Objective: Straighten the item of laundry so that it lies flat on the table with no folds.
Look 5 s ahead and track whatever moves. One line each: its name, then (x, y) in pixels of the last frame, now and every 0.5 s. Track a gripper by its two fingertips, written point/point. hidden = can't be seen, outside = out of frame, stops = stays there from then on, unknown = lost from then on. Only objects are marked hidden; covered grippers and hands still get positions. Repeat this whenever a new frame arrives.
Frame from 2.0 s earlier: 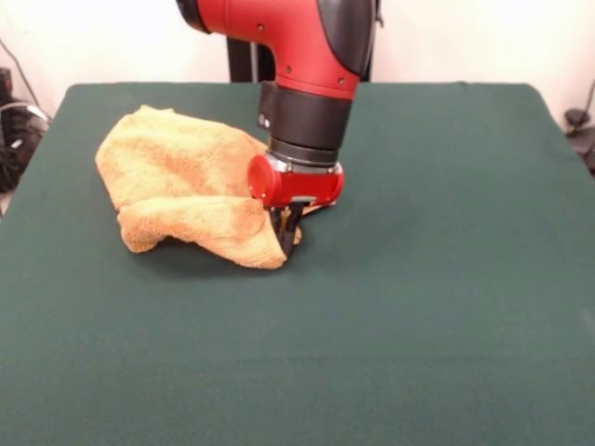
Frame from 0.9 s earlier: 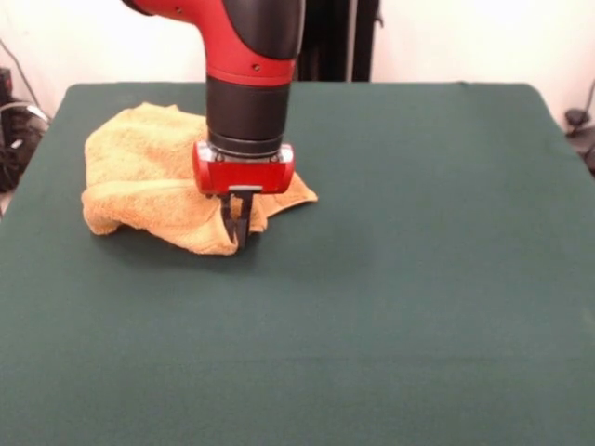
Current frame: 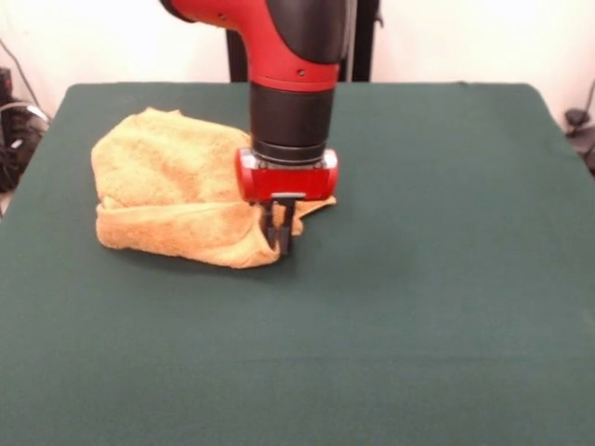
orange towel: (199, 189) (218, 200) (218, 200) (234, 205) (272, 217) (284, 220) (278, 223) stops
gripper: (278, 255)/(278, 255) (319, 260)/(319, 260) (322, 260)/(322, 260) (327, 260)/(327, 260) (406, 250)/(406, 250) (422, 249)/(422, 249) (396, 256)/(396, 256) (392, 258)/(392, 258) (393, 258)/(393, 258) (395, 254)/(395, 254) (404, 253)/(404, 253)

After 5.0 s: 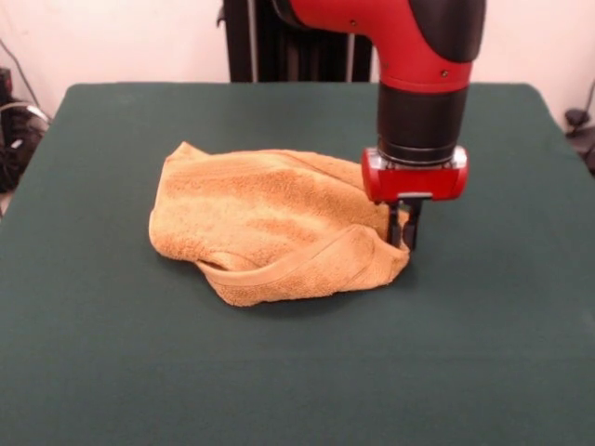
orange towel: (280, 223) (282, 225) (288, 234) (300, 249) (313, 271) (317, 286) (313, 293) stops
gripper: (406, 253)/(406, 253) (413, 265)/(413, 265) (413, 282)/(413, 282) (408, 329)/(408, 329) (399, 390)/(399, 390) (386, 407)/(386, 407) (364, 419)/(364, 419) (355, 421)/(355, 421) stops

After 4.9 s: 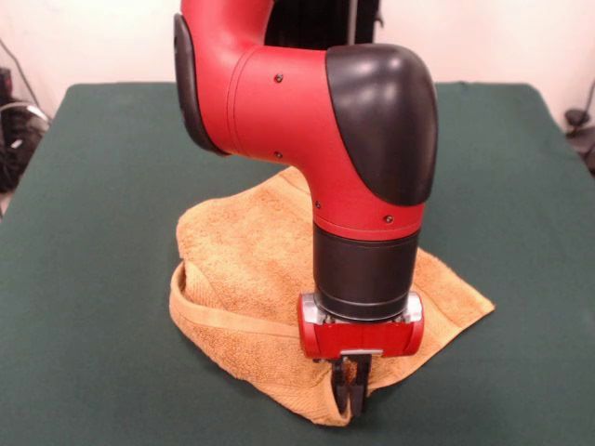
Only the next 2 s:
gripper: (353, 419)/(353, 419) (351, 418)/(351, 418) (350, 417)/(350, 417) (350, 417)/(350, 417) (369, 411)/(326, 413)

